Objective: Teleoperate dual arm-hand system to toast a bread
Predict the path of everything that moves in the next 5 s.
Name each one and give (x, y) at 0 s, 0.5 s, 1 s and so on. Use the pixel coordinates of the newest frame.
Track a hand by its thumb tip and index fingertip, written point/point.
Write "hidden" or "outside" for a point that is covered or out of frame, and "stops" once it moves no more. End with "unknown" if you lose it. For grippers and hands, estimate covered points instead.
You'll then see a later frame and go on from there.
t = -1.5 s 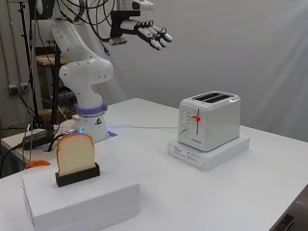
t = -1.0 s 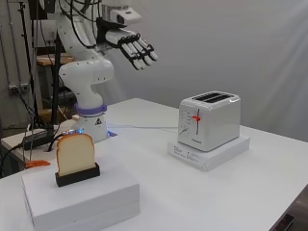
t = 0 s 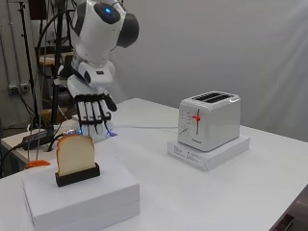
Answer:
slice of bread: (76, 157) (83, 147) (91, 137) (115, 118) (194, 76) (216, 80) (219, 79) (220, 83) (216, 91) (216, 100) (216, 100)
five-fingered robot hand: (115, 109)/(110, 131) (108, 111)/(106, 125) (101, 113)/(102, 118) (113, 104)/(117, 103) (188, 67)/(200, 64) (211, 73)/(225, 72) (214, 71)/(229, 71) (215, 75)/(230, 77) (211, 83)/(226, 89) (222, 77)/(235, 76) (207, 89)/(221, 92)

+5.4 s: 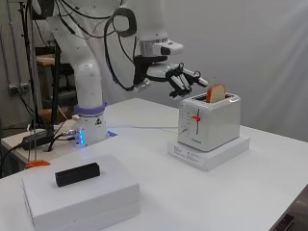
slice of bread: (216, 100) (216, 100) (216, 100) (215, 104) (216, 101) (215, 103) (215, 107) (215, 106) (216, 99) stops
red toaster lever: (196, 118) (196, 118) (196, 118) hidden (196, 118) (196, 122) (196, 127) (196, 126) (196, 118) hidden hidden
five-fingered robot hand: (191, 85)/(208, 85) (195, 117)/(212, 126) (197, 115)/(215, 122) (195, 124)/(213, 134) (193, 133)/(210, 145) (194, 134)/(211, 146) (196, 133)/(212, 145) (193, 133)/(210, 145) (190, 131)/(207, 142) (201, 110)/(218, 116) (202, 114)/(219, 120)

